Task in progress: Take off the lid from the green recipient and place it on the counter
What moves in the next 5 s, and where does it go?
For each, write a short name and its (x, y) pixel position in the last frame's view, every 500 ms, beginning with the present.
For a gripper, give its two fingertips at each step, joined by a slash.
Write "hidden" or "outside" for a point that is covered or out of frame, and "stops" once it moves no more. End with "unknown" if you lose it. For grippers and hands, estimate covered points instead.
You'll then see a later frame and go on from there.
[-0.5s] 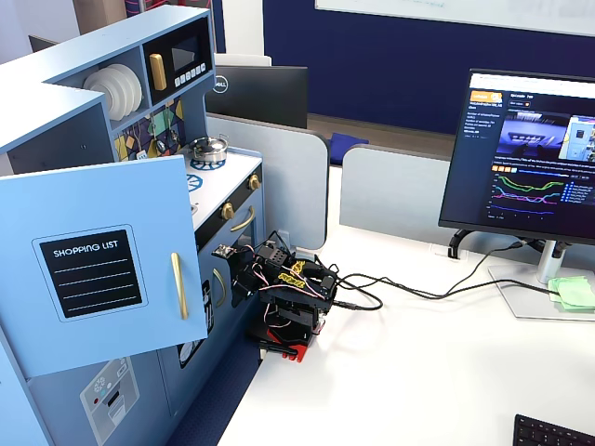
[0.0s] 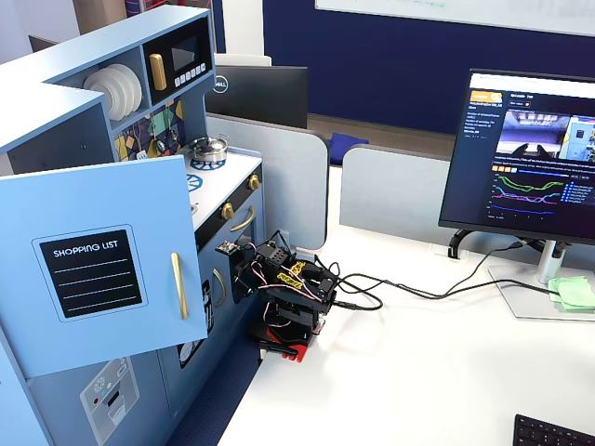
green lid: hidden hidden hidden hidden hidden hidden hidden (187, 144) (190, 166) (192, 182) (192, 183)
black robot gripper: (234, 303)/(237, 300) (209, 256)/(213, 250) (184, 208)/(188, 200) (163, 195)/(171, 181) (153, 196)/(164, 182) (158, 192)/(163, 186) (170, 175)/(176, 169) (191, 158)/(198, 152) (196, 174)/(203, 168) (197, 190)/(206, 183) (204, 214)/(213, 205)

